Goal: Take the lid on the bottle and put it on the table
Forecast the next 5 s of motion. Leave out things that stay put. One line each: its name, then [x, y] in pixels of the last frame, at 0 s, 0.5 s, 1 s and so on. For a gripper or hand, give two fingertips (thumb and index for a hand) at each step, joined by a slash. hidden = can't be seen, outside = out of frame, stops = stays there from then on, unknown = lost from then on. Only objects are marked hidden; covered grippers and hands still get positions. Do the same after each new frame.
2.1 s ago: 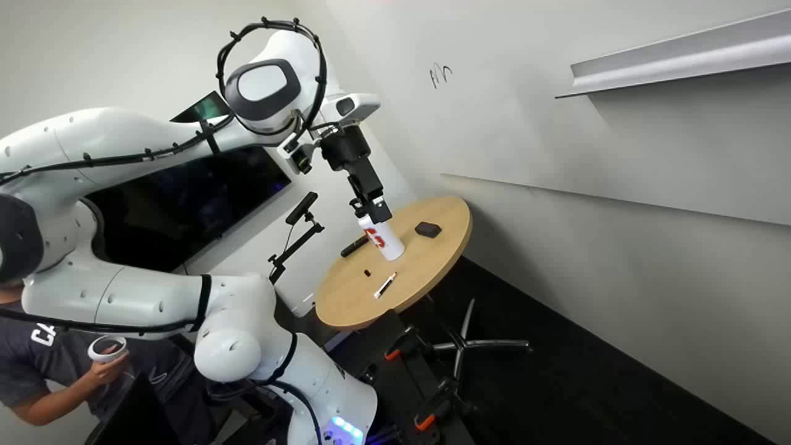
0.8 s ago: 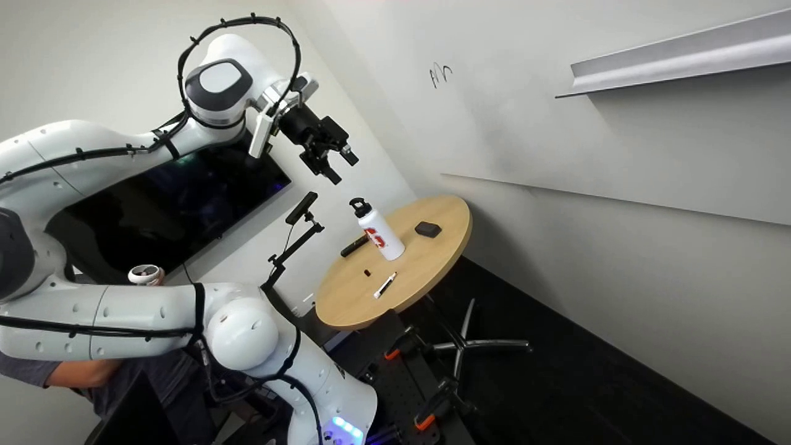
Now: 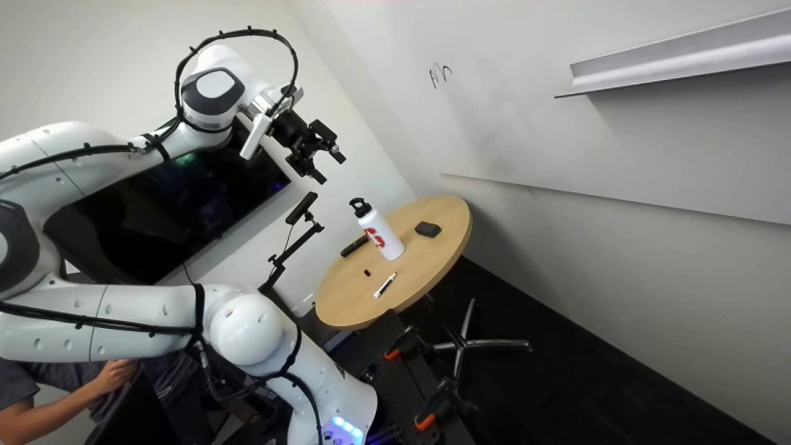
human hand on the left: [127, 361]/[137, 366] [121, 354]/[133, 358] [116, 344]/[129, 347] [118, 333]/[132, 333] [124, 334]/[138, 334] [145, 334]/[158, 339] [157, 328]/[171, 338] [169, 332]/[184, 345] [172, 337]/[187, 350] stops
gripper: [344, 162]/[326, 181] [329, 167]/[311, 189] [325, 172]/[306, 192] [324, 178]/[307, 198] [324, 186]/[309, 206] [330, 188]/[315, 208] [341, 191]/[328, 209] [345, 190]/[332, 206] [356, 188]/[343, 204] [359, 190]/[346, 205] [360, 196]/[352, 206]

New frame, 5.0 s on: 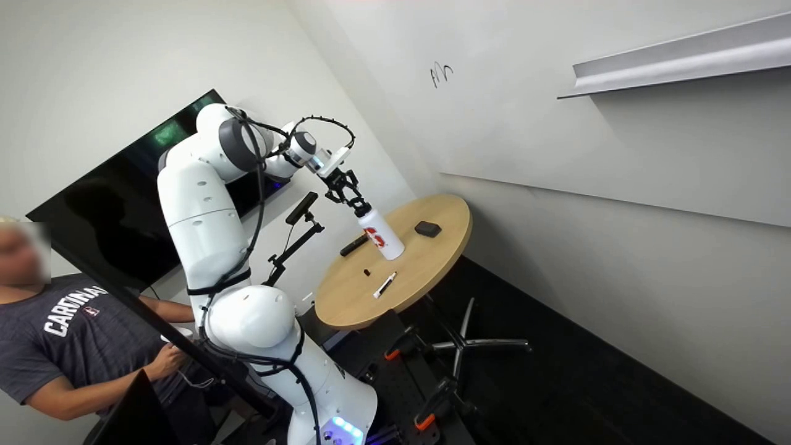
black bottle lid: [361, 208] [361, 208] [360, 206] [358, 201] [356, 193] [374, 203] [385, 215] [398, 223] [411, 242] [412, 255] [414, 262]
human hand on the left: [173, 342]/[187, 354] [171, 342]/[185, 353] [164, 337]/[179, 349] [149, 351]/[163, 361] [124, 386]/[136, 393] outside [100, 342]/[114, 345] [110, 382]/[123, 386] [103, 390]/[117, 395] [107, 395]/[120, 400] [81, 386]/[95, 392]
human hand on the right: outside outside outside outside outside outside [204, 373]/[197, 387] [199, 373]/[194, 386] [205, 367]/[199, 376] [219, 354]/[218, 363] [220, 354]/[220, 364]
gripper: [360, 196]/[352, 206] [358, 202]/[355, 205] [357, 201]/[354, 205] [353, 199]/[351, 202] [352, 187]/[349, 191] [372, 197]/[369, 201] [378, 206]/[375, 210] [397, 215]/[393, 219] [409, 235]/[405, 238] [410, 248]/[406, 251] [414, 257]/[408, 261]

